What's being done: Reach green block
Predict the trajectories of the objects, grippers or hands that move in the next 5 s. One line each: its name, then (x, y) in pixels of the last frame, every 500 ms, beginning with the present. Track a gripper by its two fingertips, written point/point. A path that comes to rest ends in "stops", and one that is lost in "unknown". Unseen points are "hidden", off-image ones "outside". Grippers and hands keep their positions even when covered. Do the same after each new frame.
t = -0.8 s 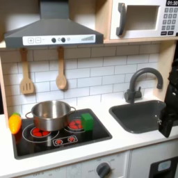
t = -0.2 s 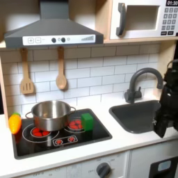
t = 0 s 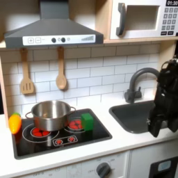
gripper: (154, 133)/(169, 128) (137, 129)/(152, 125) (120, 122)/(135, 118) (107, 118)/(121, 114) (97, 114)/(111, 111) (91, 112)/(105, 109) (87, 112)/(101, 109) (84, 114)/(97, 111) (81, 116)/(94, 113) (80, 117)/(93, 115) (79, 118)/(93, 115)

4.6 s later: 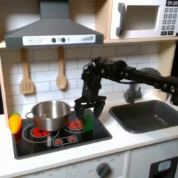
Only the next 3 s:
gripper: (80, 118)/(93, 115) (80, 117)/(93, 115) (82, 117)/(95, 114) (81, 117)/(94, 115) (80, 120)/(93, 117) (79, 123)/(91, 120) (78, 127)/(91, 124)

